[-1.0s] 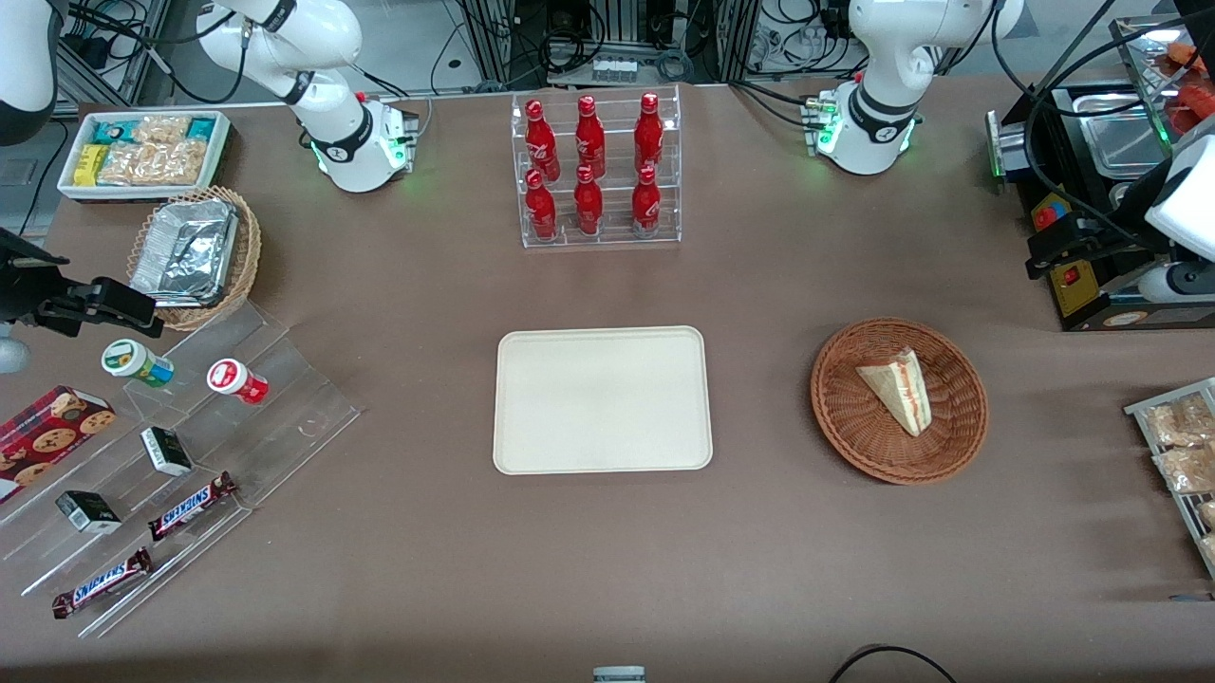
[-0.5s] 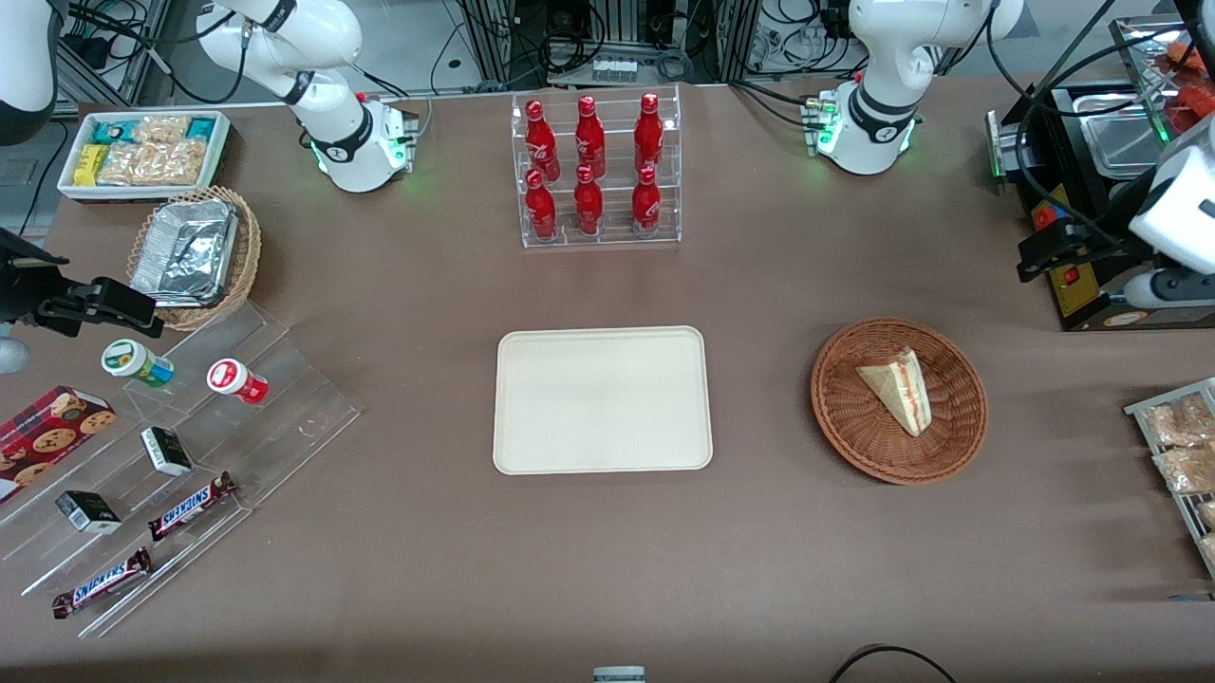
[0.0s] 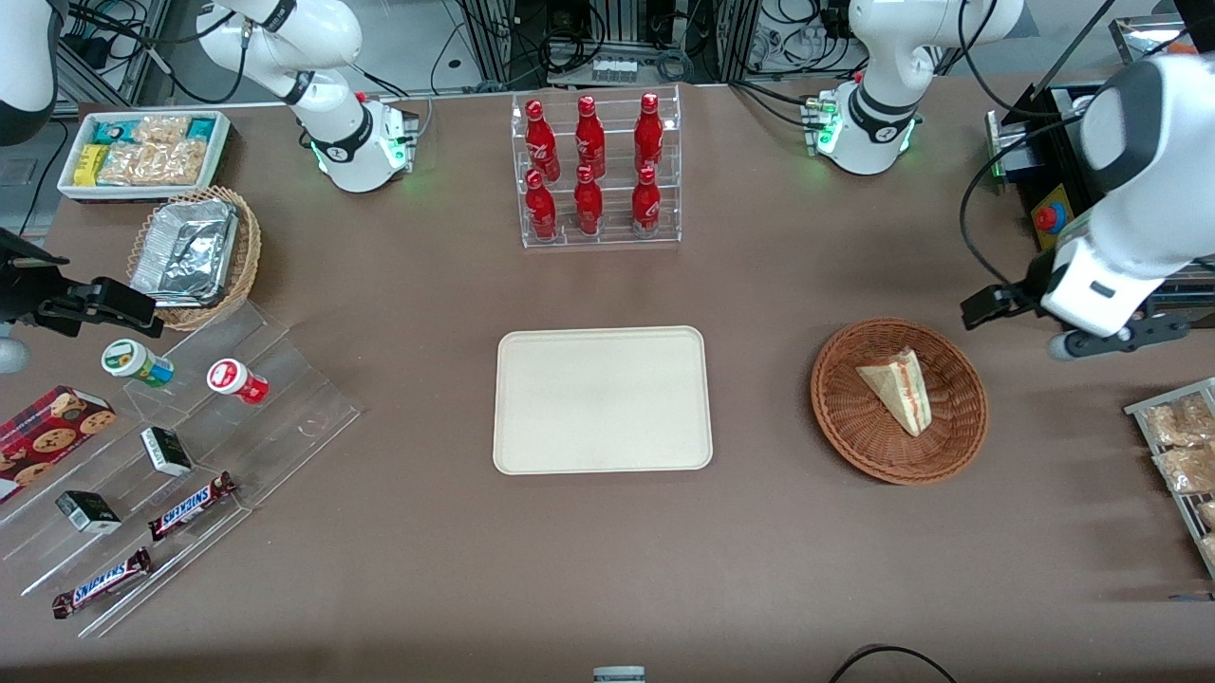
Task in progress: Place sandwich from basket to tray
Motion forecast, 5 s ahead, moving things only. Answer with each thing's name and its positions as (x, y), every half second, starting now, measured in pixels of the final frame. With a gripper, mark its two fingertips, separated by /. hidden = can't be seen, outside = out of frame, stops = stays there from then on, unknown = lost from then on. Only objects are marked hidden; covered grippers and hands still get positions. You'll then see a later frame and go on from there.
triangular sandwich: (900, 389) (900, 389) (900, 389) (900, 389) (900, 389) (908, 389) (870, 384) (773, 385) (695, 394) (665, 398) (652, 400)
gripper: (970, 322)/(1034, 309) (942, 349)/(995, 326) (912, 368)/(956, 341) (888, 382)/(930, 355) (885, 379)/(912, 362) (899, 372)/(911, 364) (869, 355)/(878, 351) (766, 352)/(775, 351) (693, 367)/(702, 366) (669, 374)/(677, 374) (656, 378)/(665, 378)

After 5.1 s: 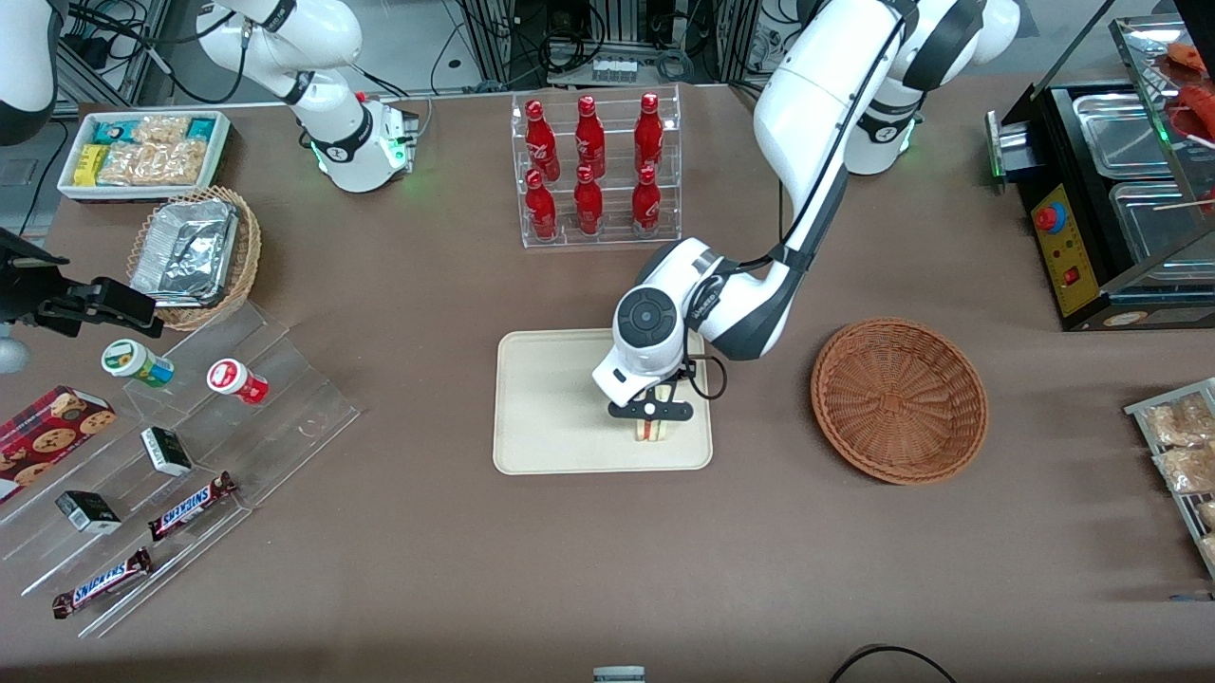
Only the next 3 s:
gripper: (655, 379)/(663, 380) (643, 379)/(664, 380) (630, 392)/(683, 392) (689, 422)/(747, 415) (806, 424)/(869, 415) (925, 351)/(997, 343) (982, 270)/(1061, 259)

